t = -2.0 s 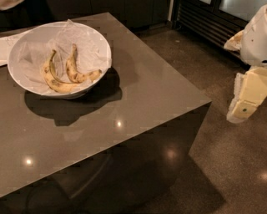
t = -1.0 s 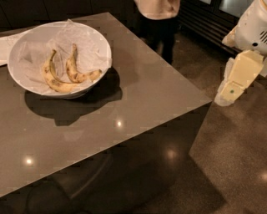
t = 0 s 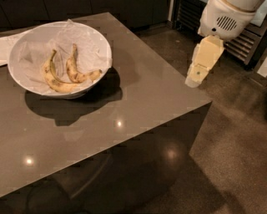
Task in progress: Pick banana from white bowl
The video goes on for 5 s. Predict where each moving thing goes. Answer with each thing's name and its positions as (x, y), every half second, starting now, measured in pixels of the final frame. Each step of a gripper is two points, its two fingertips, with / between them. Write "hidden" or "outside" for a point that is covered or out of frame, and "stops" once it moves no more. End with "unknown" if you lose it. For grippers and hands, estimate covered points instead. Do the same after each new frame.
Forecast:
robot gripper: (191, 85)/(200, 33) (175, 75)/(181, 27) (160, 69)/(166, 23) (146, 64)/(153, 20) (123, 61)/(129, 18) (114, 59)/(120, 18) (98, 59)/(108, 20) (82, 59)/(96, 25) (74, 59)/(89, 29) (70, 59)/(85, 34) (70, 60)/(83, 41)

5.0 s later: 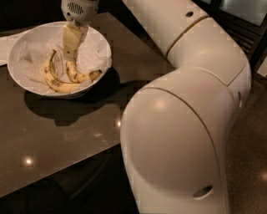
robot gripper: (70, 60)/(83, 41) (68, 64)/(83, 45) (69, 66)/(81, 52) (68, 68)/(79, 55) (67, 70)/(79, 57) (67, 71)/(79, 59) (68, 73)/(81, 61) (68, 74)/(81, 64) (67, 76)/(81, 66) (67, 77)/(81, 68) (67, 79)/(81, 70)

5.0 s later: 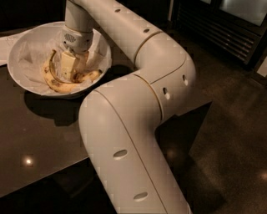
spotted yellow banana: (77, 71) (78, 71) (79, 71) (79, 68) (76, 68) (76, 66) (76, 64) (76, 60) (77, 56) (85, 58) (88, 59)
robot gripper: (67, 79)/(81, 70) (69, 80)/(80, 72) (70, 81)/(80, 72) (73, 78)/(81, 71) (71, 78)/(80, 70) (71, 76)/(80, 68) (71, 75)/(80, 66) (70, 72)/(80, 62) (71, 67)/(81, 57) (78, 69)/(89, 60) (81, 70)/(92, 61)

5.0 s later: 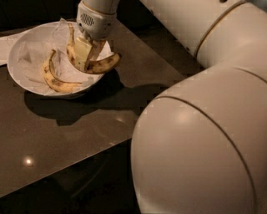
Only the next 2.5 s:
spotted yellow banana: (88, 59) (94, 63) (103, 70) (109, 76) (117, 78) (125, 81)
robot gripper: (81, 70)/(92, 61) (86, 74)/(97, 64) (93, 81)/(105, 71) (98, 86)/(111, 76) (105, 88)/(118, 79) (113, 91)/(126, 81)

